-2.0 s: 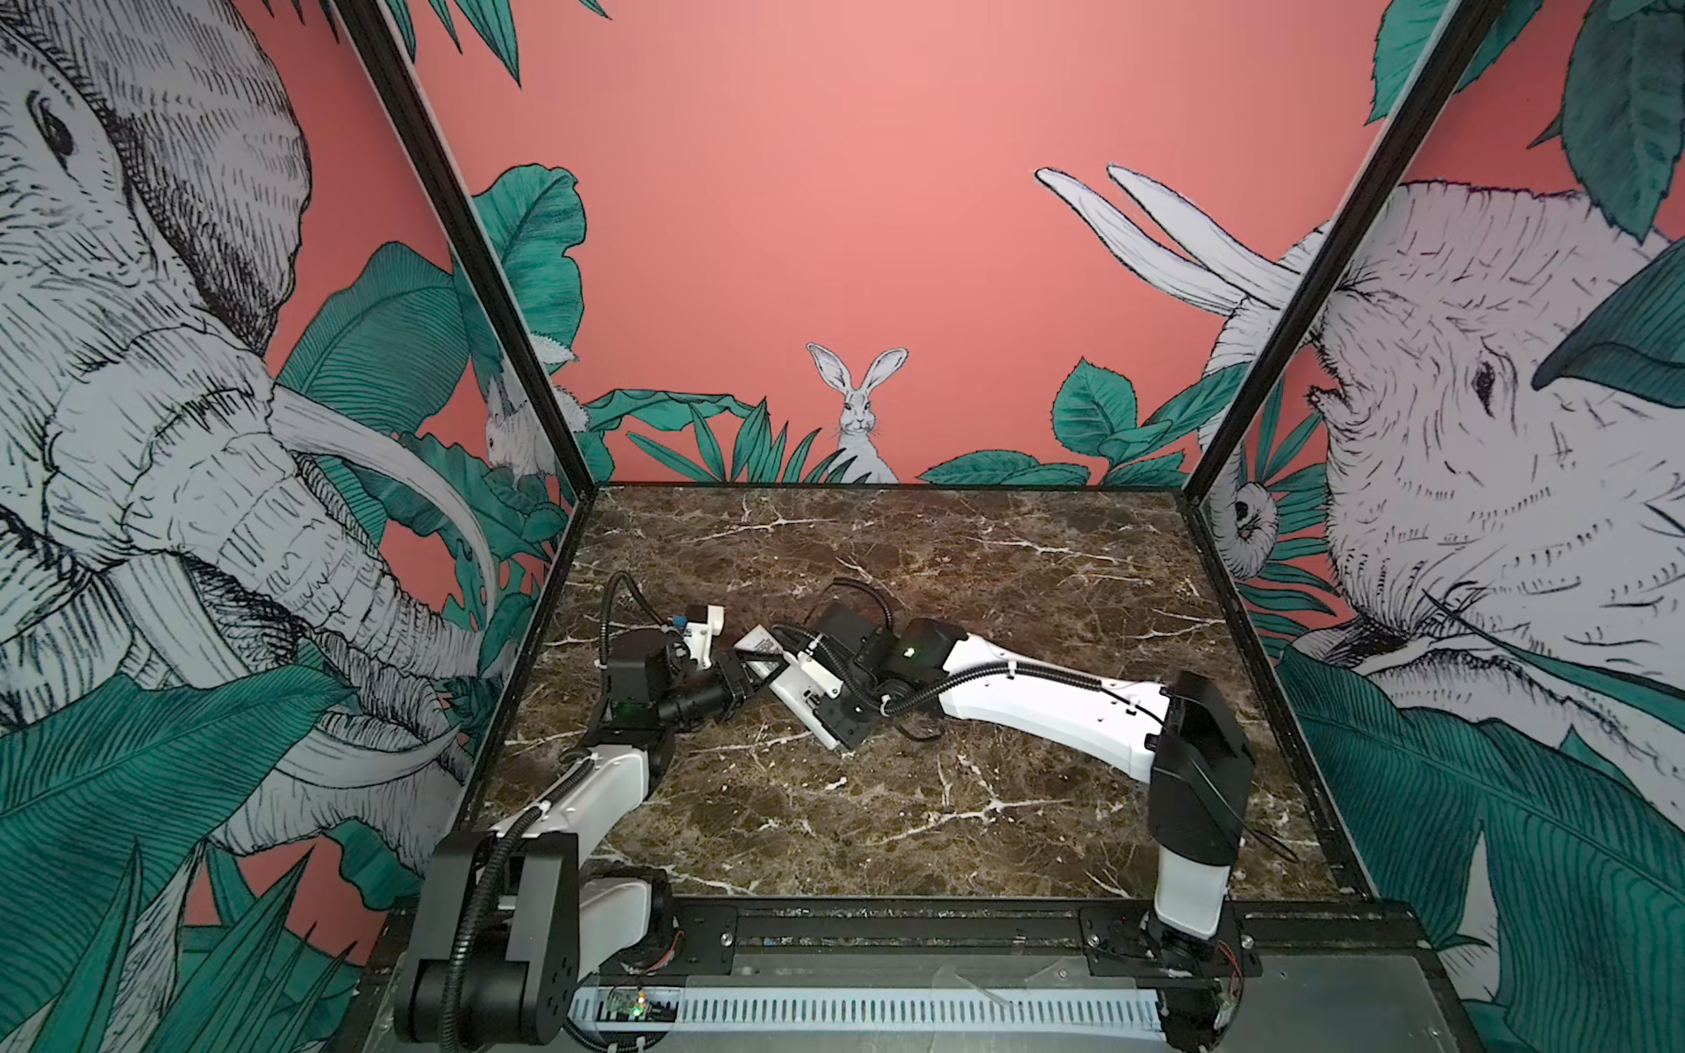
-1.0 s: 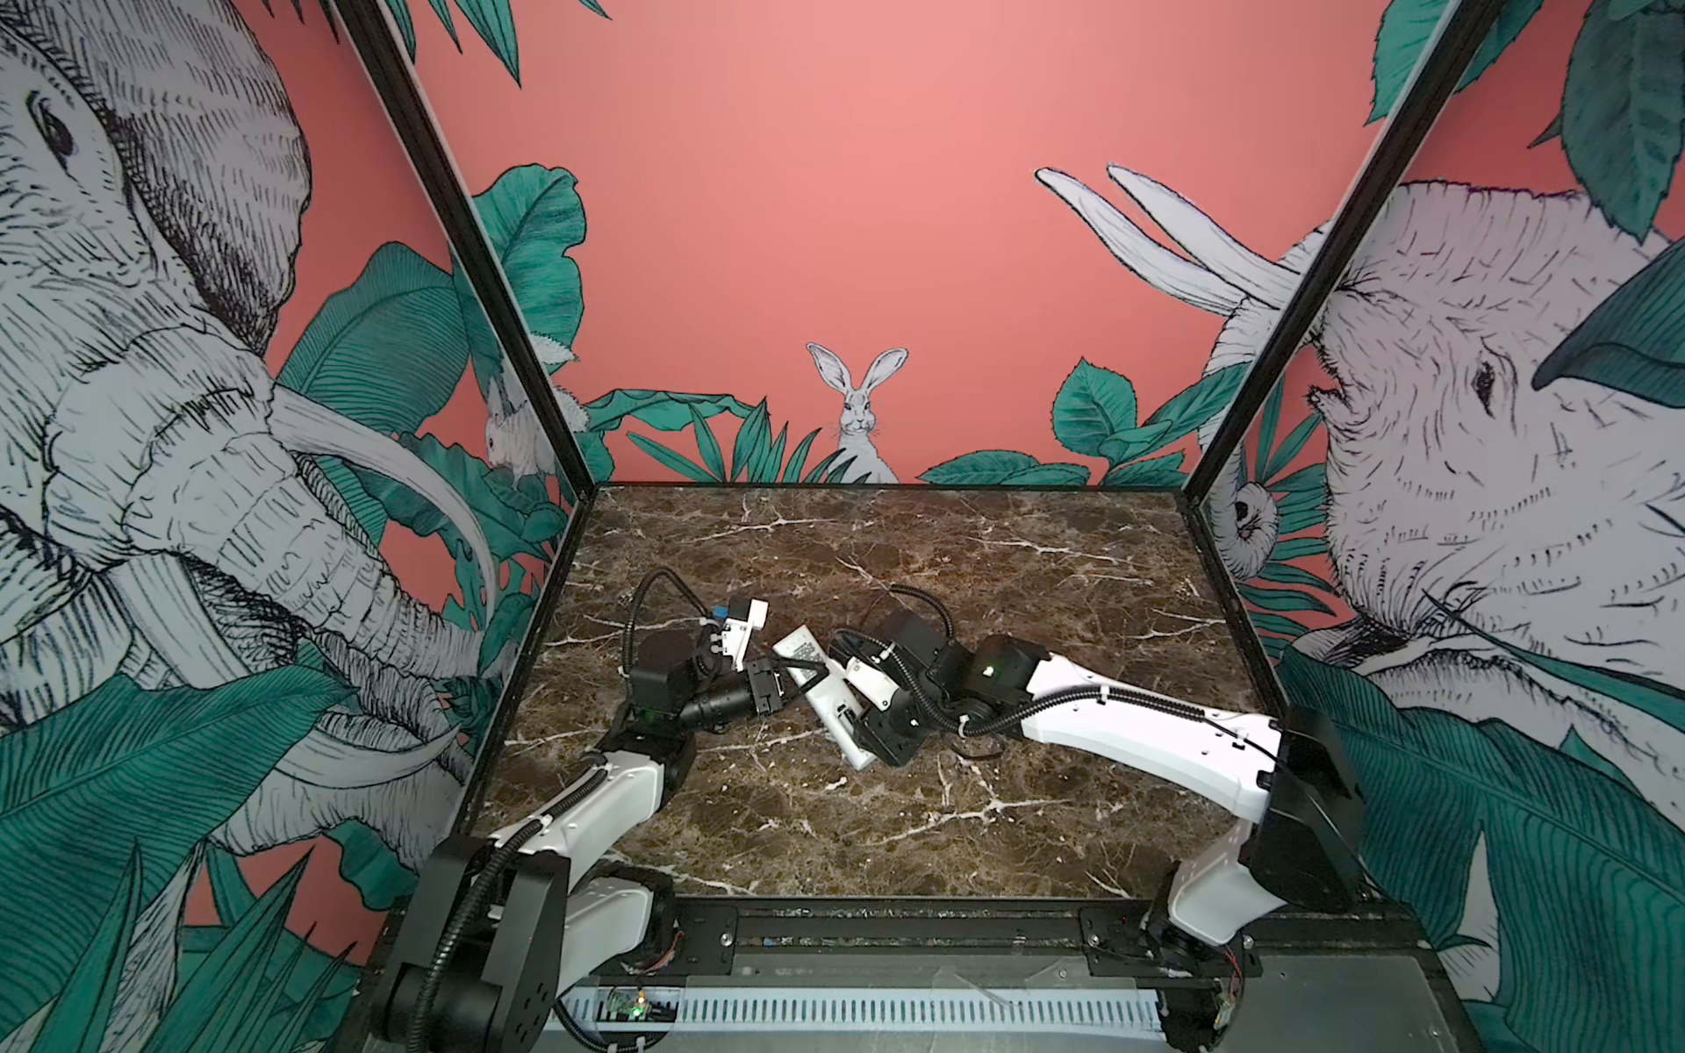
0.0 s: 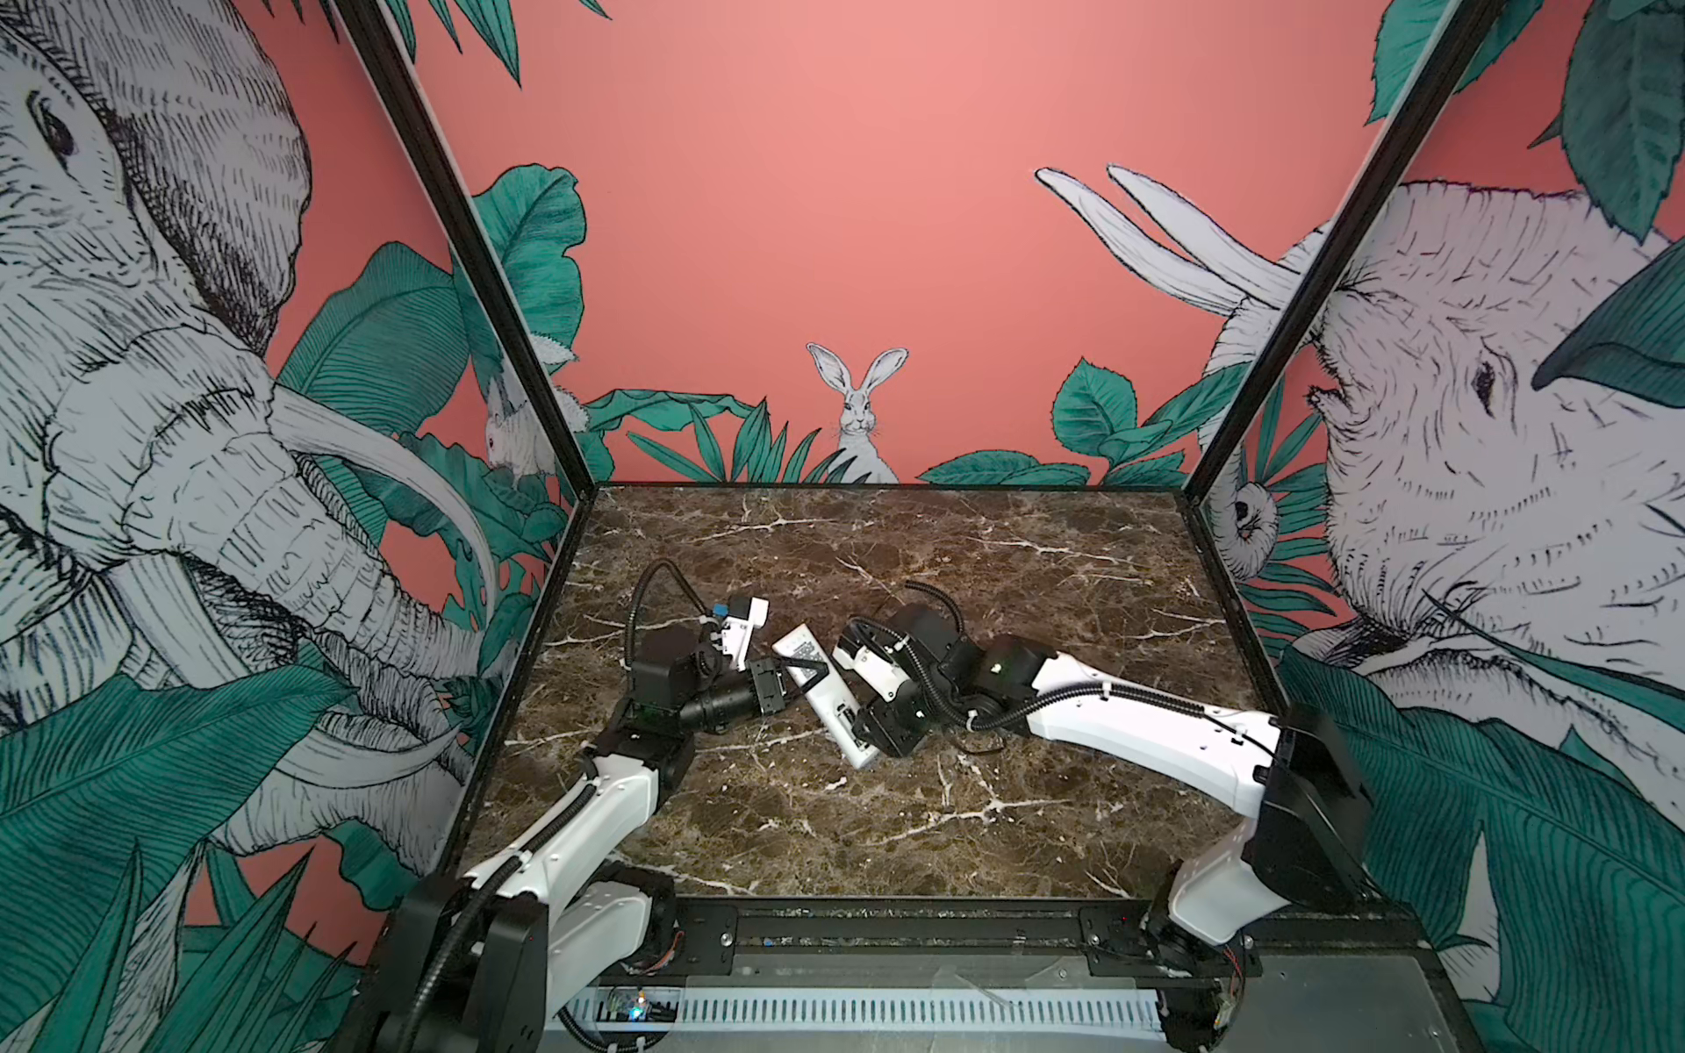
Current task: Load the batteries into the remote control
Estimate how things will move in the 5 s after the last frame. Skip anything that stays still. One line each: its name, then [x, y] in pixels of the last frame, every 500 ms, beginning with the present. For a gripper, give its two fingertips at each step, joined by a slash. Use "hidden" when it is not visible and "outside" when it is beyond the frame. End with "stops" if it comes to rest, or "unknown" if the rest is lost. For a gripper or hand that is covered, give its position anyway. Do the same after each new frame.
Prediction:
white remote control: [827, 698] [792, 698] [756, 698] [721, 698] [726, 698] [735, 698] [779, 698] [807, 693] [813, 682] stops
small battery: [845, 719] [807, 721] [768, 724] [729, 727] [735, 728] [747, 729] [797, 726] [829, 718] [837, 706] stops
left gripper: [829, 666]/[821, 679] [796, 666]/[786, 680] [763, 666]/[751, 681] [729, 666]/[716, 682] [735, 666]/[722, 682] [745, 667]/[732, 682] [782, 665]/[772, 679] [805, 659]/[797, 672] [810, 648]/[802, 661] stops
right gripper: [850, 716]/[861, 732] [832, 700]/[844, 711] [814, 684]/[828, 690] [795, 669]/[811, 669] [797, 667]/[812, 667] [803, 670]/[819, 670] [839, 665]/[850, 674] [837, 669]/[845, 681] [824, 684]/[834, 695] [824, 685]/[835, 698] [866, 676]/[872, 693]

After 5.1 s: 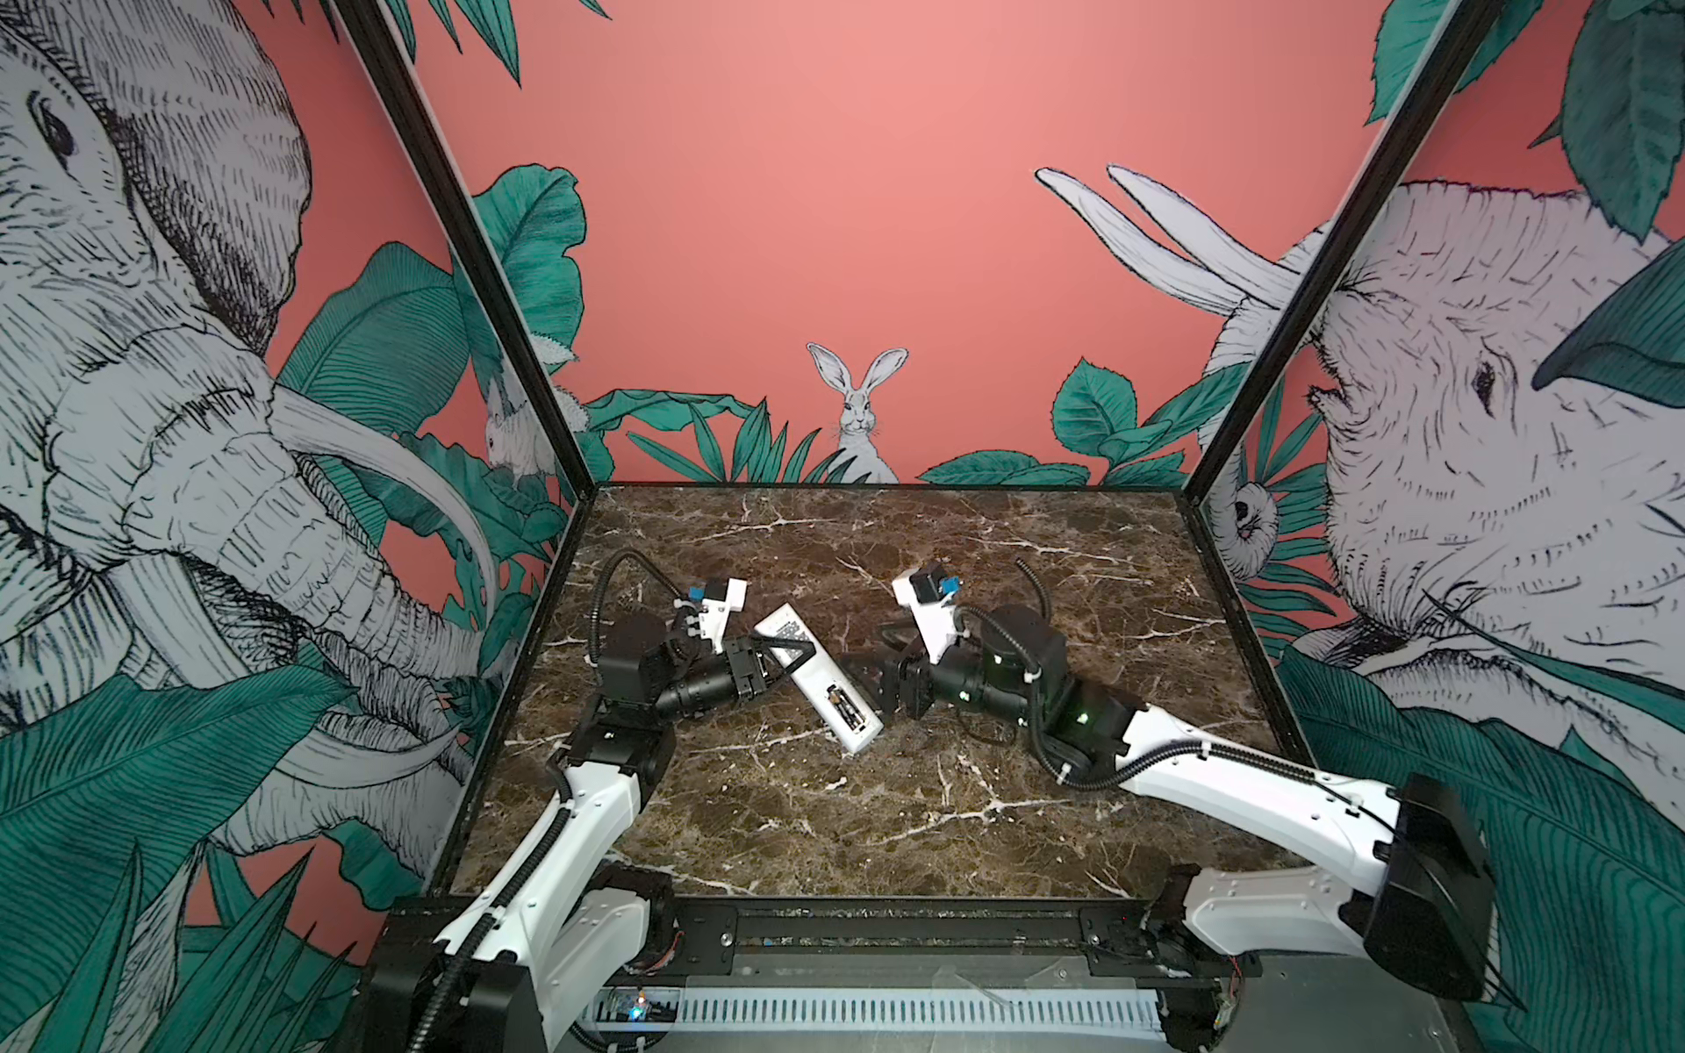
right gripper: [877, 674]/[882, 692] [860, 677]/[866, 693] [843, 681]/[850, 694] [827, 684]/[835, 695] [827, 684]/[835, 695] [826, 684]/[834, 695] [822, 686]/[830, 696] [825, 691]/[833, 701] [827, 698]/[836, 709] [839, 711]/[849, 721] [886, 710]/[897, 722]

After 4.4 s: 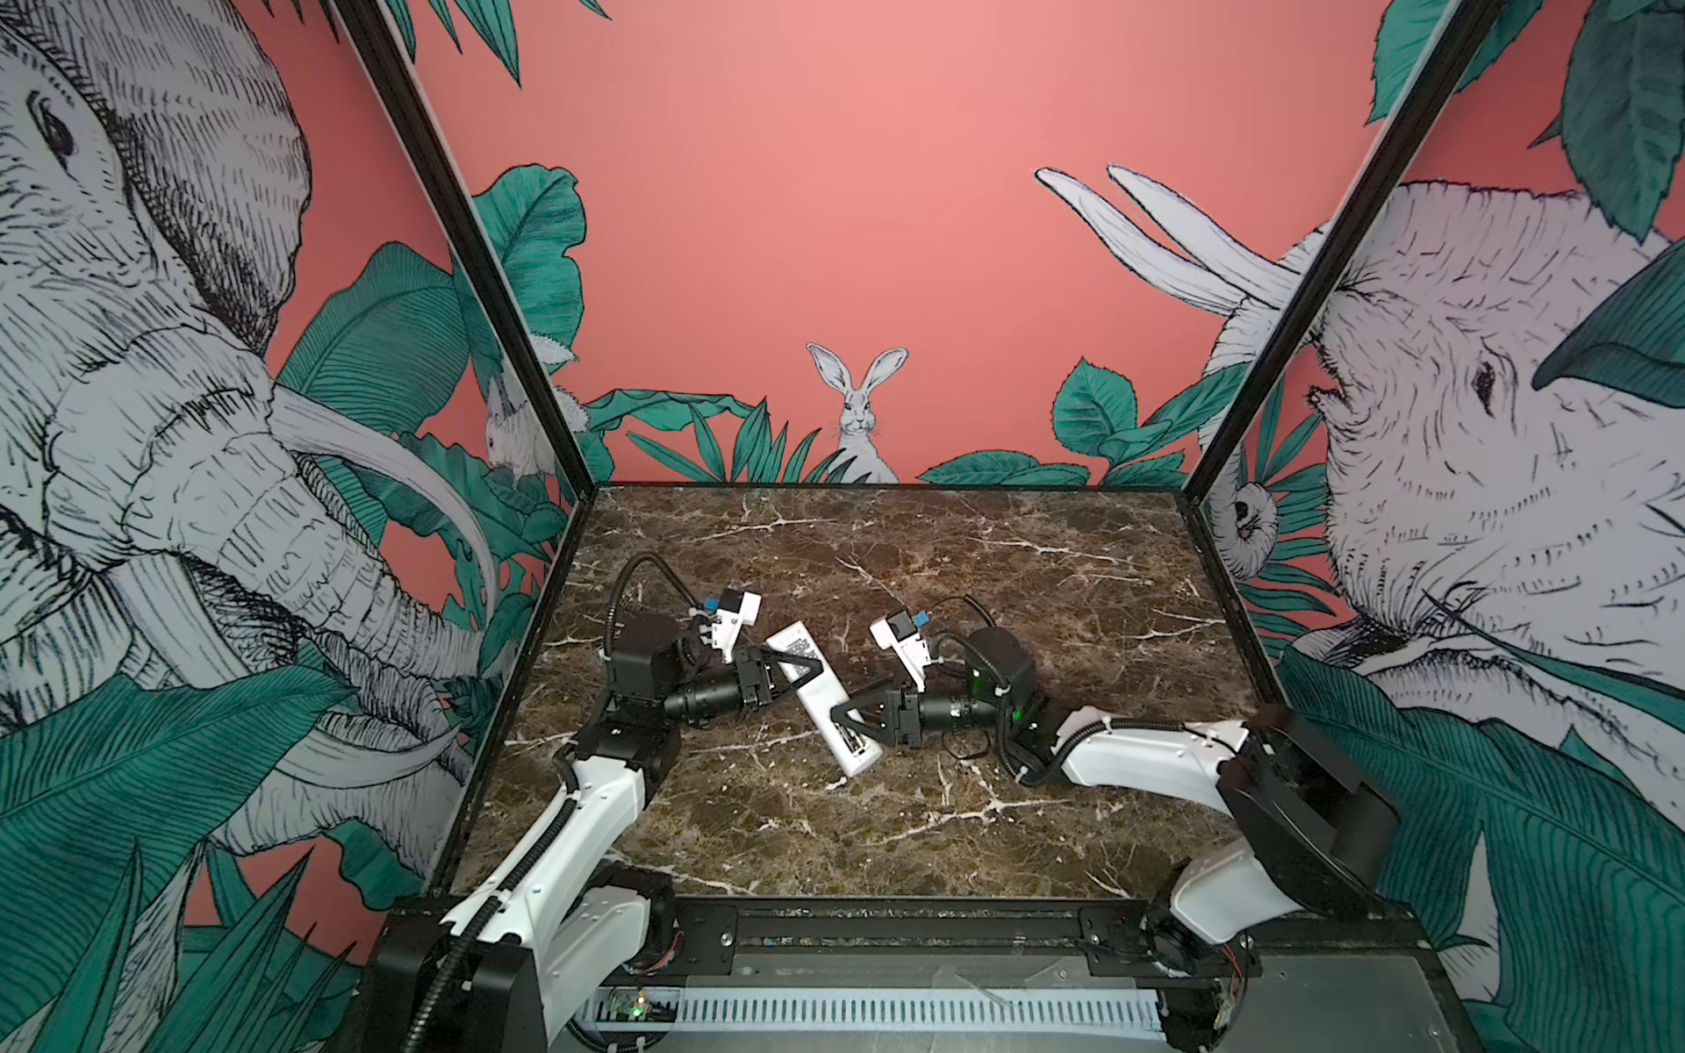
right gripper: [829, 711]/[840, 721] [876, 710]/[888, 722] [923, 709]/[936, 723] [966, 709]/[979, 723] [985, 709]/[1001, 718] [984, 697]/[999, 703] [974, 688]/[989, 696] [946, 678]/[958, 690] [894, 678]/[905, 690] [848, 690]/[859, 700] [848, 716]/[860, 727]

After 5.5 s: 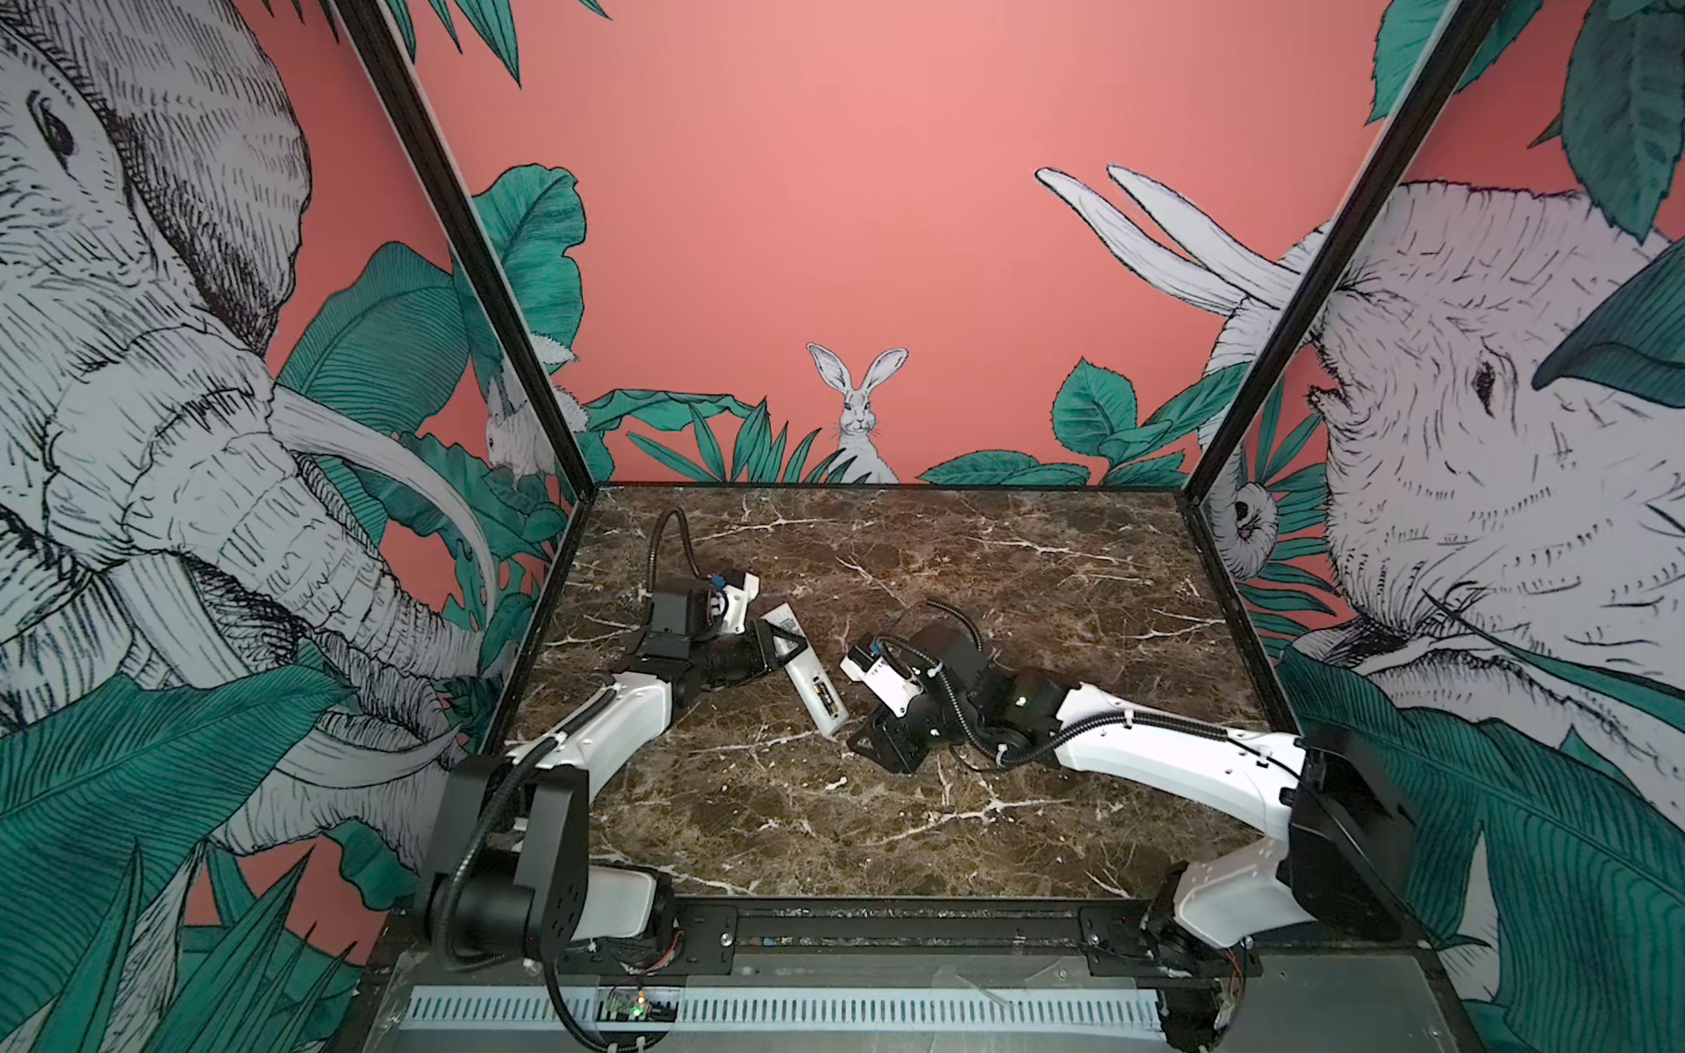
white remote control: [806, 669] [823, 697] stops
left gripper: [808, 640]/[798, 653] [825, 667]/[804, 677] [798, 672]/[782, 686] [721, 704]/[708, 724] [670, 749]/[648, 777] [613, 769]/[583, 798] [573, 784]/[541, 814] [561, 793]/[529, 824] [559, 793]/[529, 825] [569, 771]/[543, 803] [587, 735]/[566, 768]
right gripper: [848, 742]/[861, 753] [855, 747]/[868, 759] [866, 754]/[881, 767] [876, 767]/[892, 780] [885, 779]/[903, 793] [893, 784]/[911, 797] [898, 784]/[917, 796] [902, 781]/[920, 793] stops

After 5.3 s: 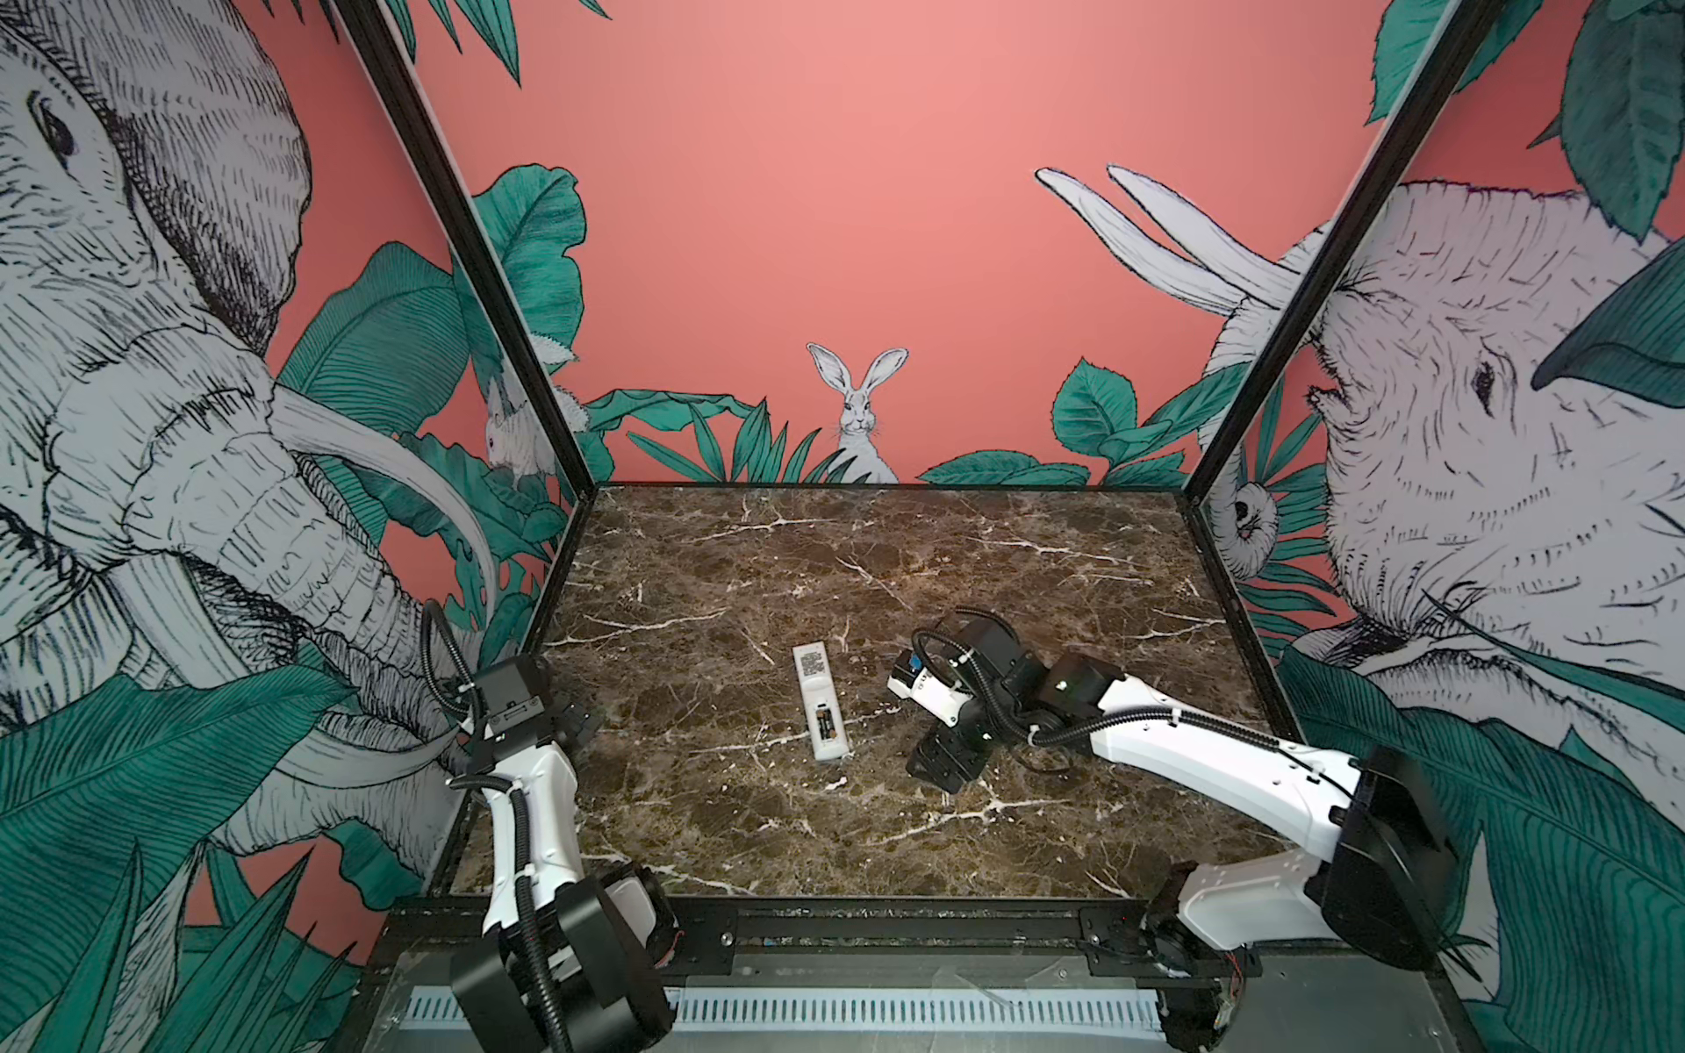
left gripper: [598, 713]/[579, 748] [584, 755]/[562, 789] [578, 772]/[554, 804] [598, 758]/[571, 792] [630, 736]/[611, 764] [669, 711]/[655, 729] [731, 682]/[713, 699] [735, 643]/[712, 666] [616, 661]/[598, 692] [624, 671]/[600, 706] [632, 679]/[608, 711]
right gripper: [908, 769]/[927, 782] [913, 766]/[931, 780] [926, 768]/[945, 781] [932, 769]/[951, 782] [932, 765]/[951, 779] [933, 763]/[951, 777] [933, 763]/[951, 776] [898, 754]/[917, 766] [769, 719]/[787, 729] [711, 706]/[727, 719] [698, 698]/[708, 713]

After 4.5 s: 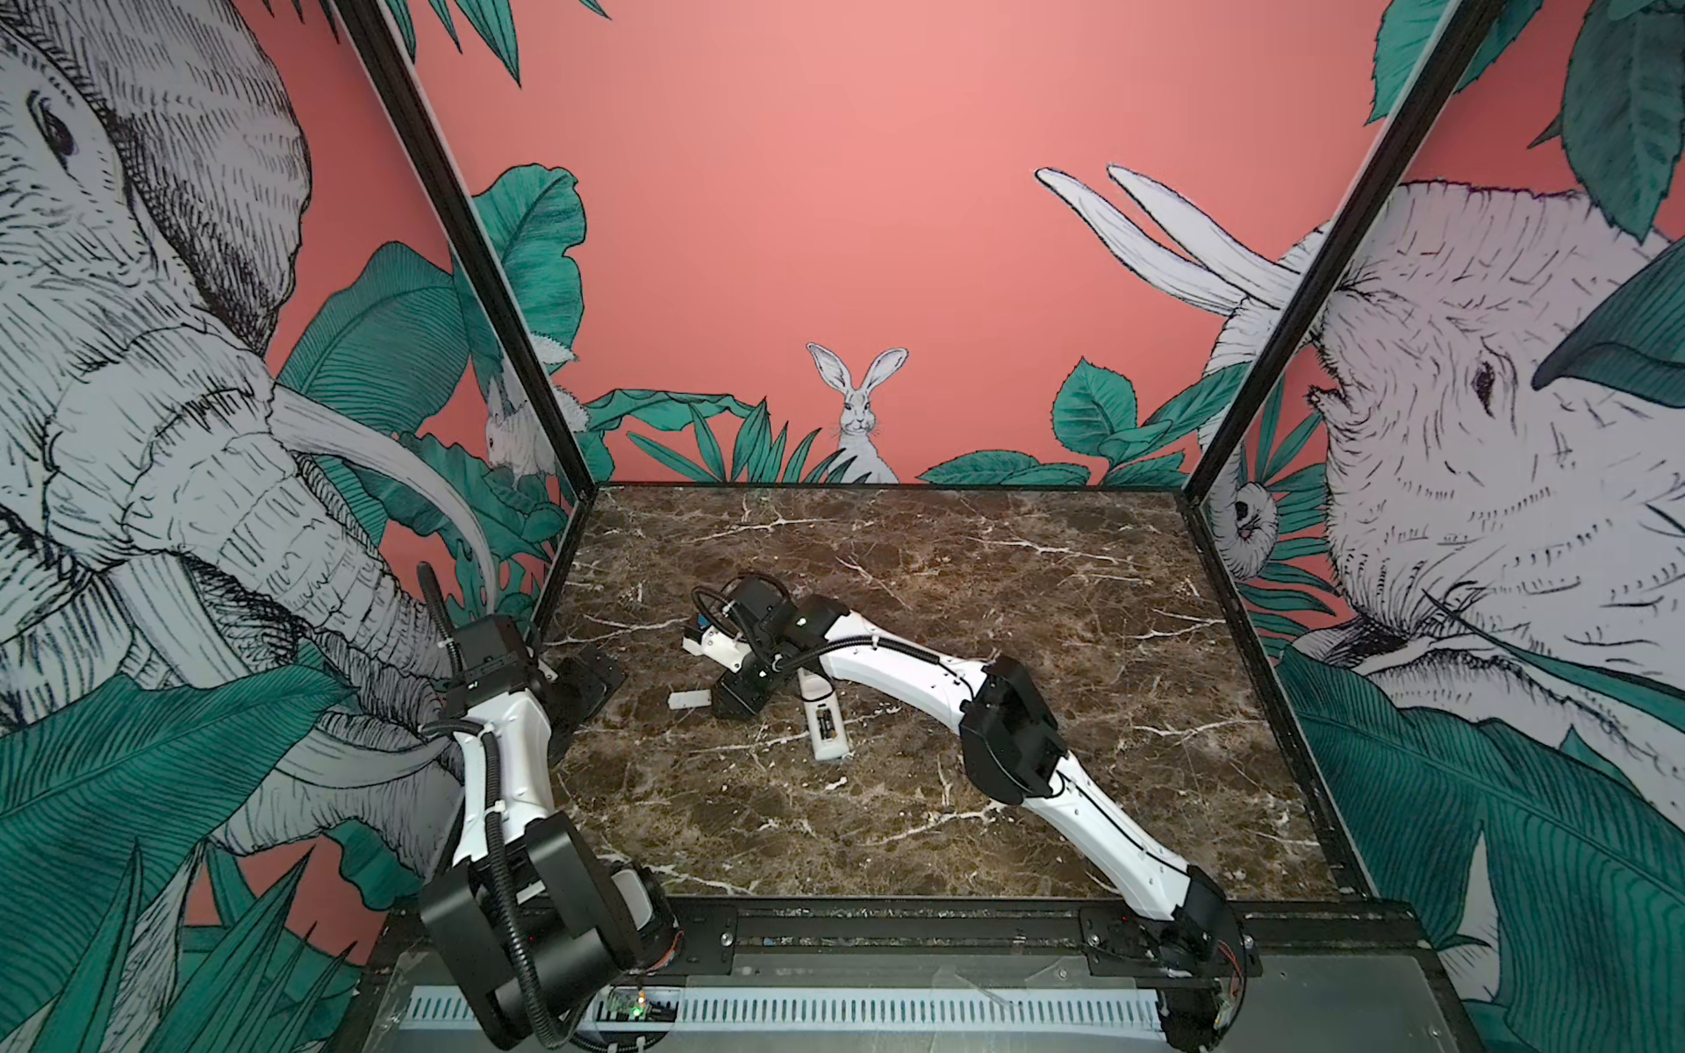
white battery cover: [690, 700] [690, 700] [691, 701] [702, 701] [754, 693] [878, 684] [909, 684] [911, 686] [911, 688] [914, 692] [922, 716]
left gripper: [624, 671]/[600, 706] [632, 679]/[608, 711] [630, 683]/[607, 713] [632, 682]/[612, 713] [695, 659]/[679, 687] [842, 691]/[824, 716] [918, 710]/[899, 726] [930, 699]/[914, 713] [927, 682]/[914, 697] [927, 684]/[914, 695] [940, 698]/[924, 711]
right gripper: [711, 706]/[727, 719] [698, 698]/[708, 713] [701, 692]/[709, 708] [710, 690]/[718, 703] [765, 681]/[772, 694] [889, 680]/[894, 690] [916, 686]/[921, 696] [915, 686]/[920, 698] [914, 684]/[920, 698] [919, 679]/[924, 700] [969, 658]/[985, 677]

